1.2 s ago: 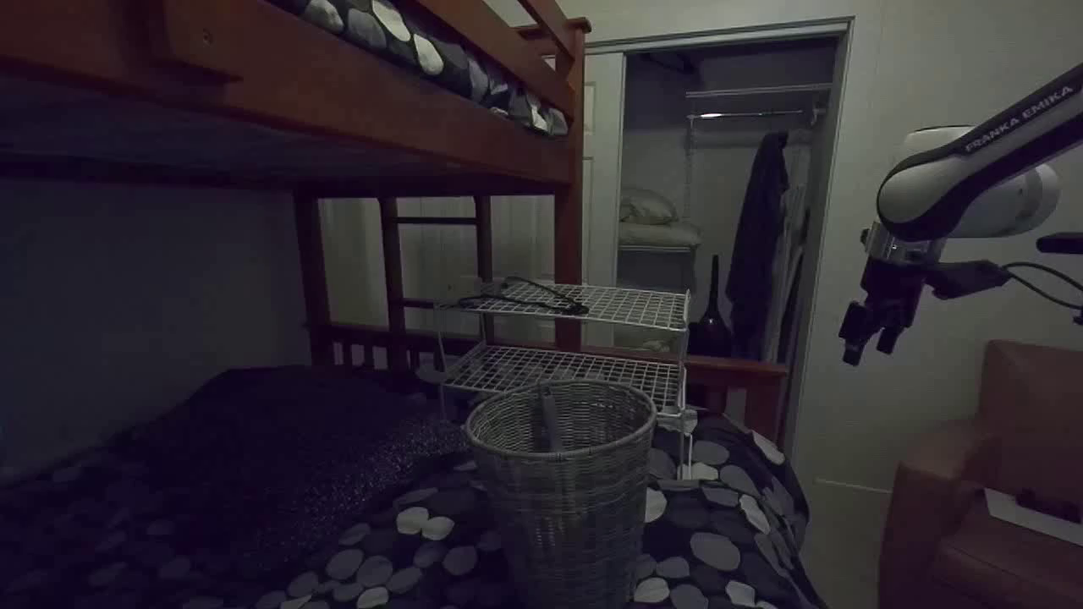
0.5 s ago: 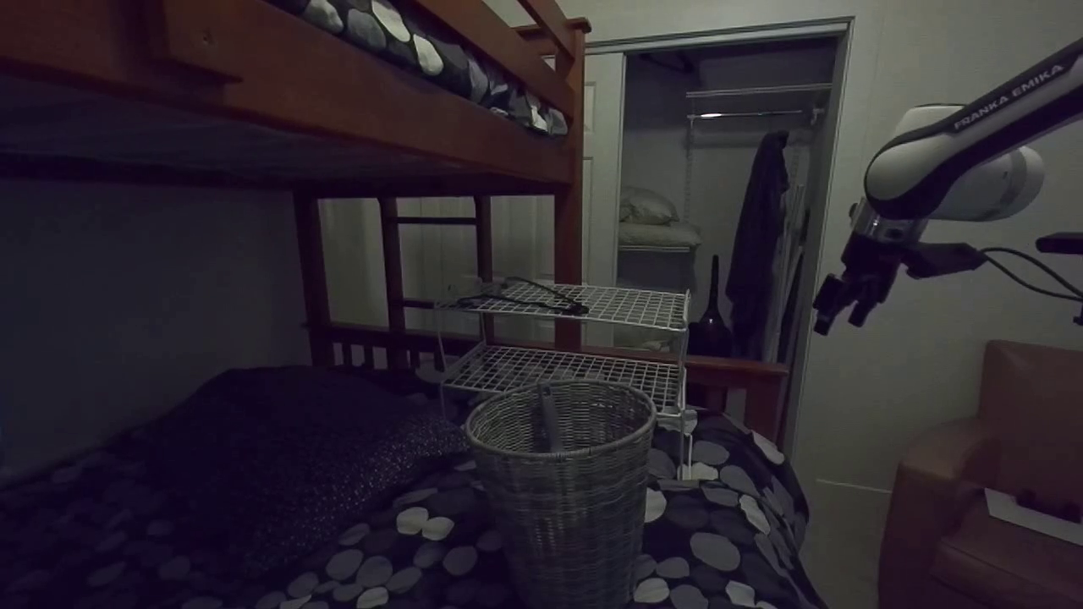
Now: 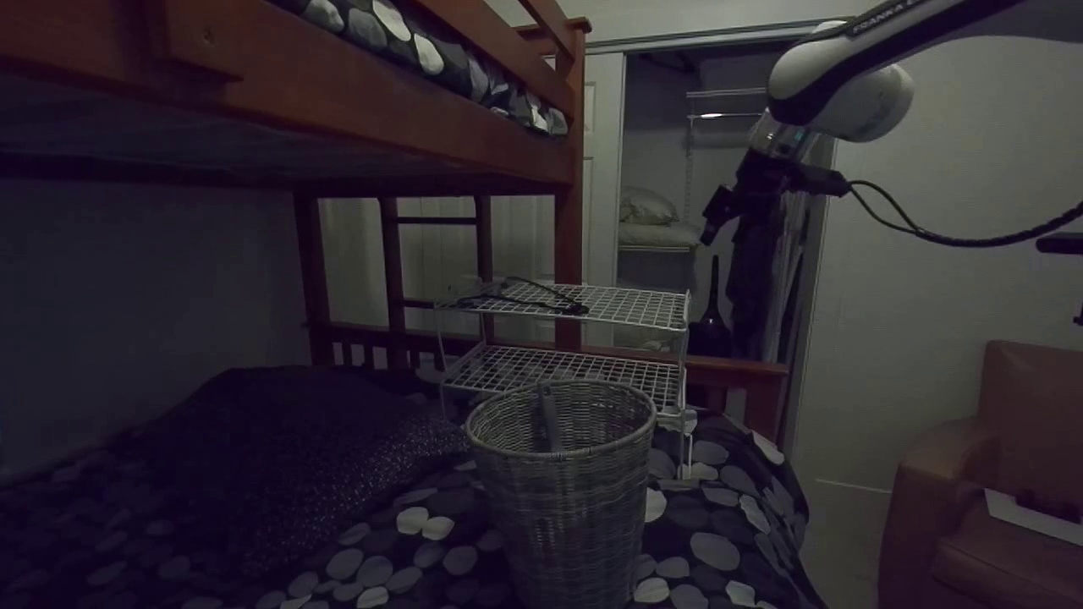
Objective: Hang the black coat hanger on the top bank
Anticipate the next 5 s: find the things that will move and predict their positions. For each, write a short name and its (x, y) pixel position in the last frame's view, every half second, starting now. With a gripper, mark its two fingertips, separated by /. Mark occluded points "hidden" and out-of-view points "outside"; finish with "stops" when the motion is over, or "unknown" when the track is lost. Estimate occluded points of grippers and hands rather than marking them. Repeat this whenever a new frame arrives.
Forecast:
black coat hanger: (523, 299) (523, 299) (523, 299) (523, 299) (523, 299) (523, 299) (523, 299) (523, 299) (527, 287) (533, 270) (561, 259)
gripper: (734, 244)/(705, 245) (671, 243)/(639, 237) (656, 251)/(619, 246) (621, 277)/(585, 277) (614, 279)/(579, 279) (598, 302)/(570, 302) (587, 300)/(569, 303) (583, 302)/(570, 305) (578, 303)/(575, 304) (584, 266)/(581, 266) (608, 282)/(605, 282)

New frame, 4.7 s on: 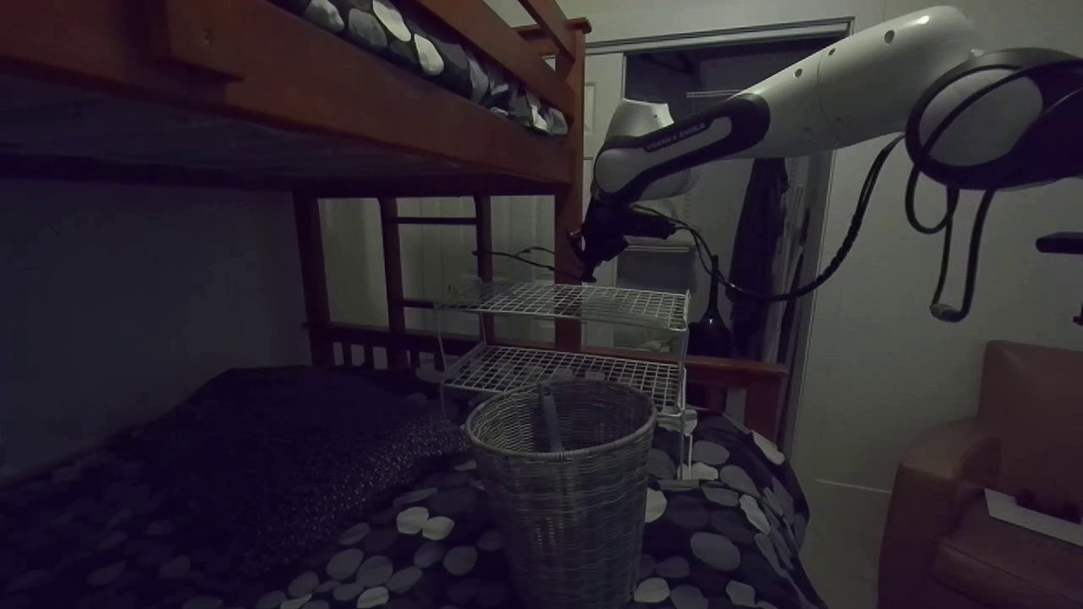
black coat hanger: (536, 262) (582, 256) (645, 228) (680, 160) (704, 135) (639, 70) (613, 54) (600, 52) (574, 53) (560, 59) (559, 63)
gripper: (589, 274)/(586, 274) (629, 271)/(625, 271) (690, 247)/(686, 246) (738, 203)/(734, 202) (759, 184)/(755, 183) (677, 130)/(674, 129) (659, 99)/(655, 98) (646, 113)/(642, 111) (622, 108)/(618, 108) (593, 117)/(589, 116) (604, 131)/(600, 131)

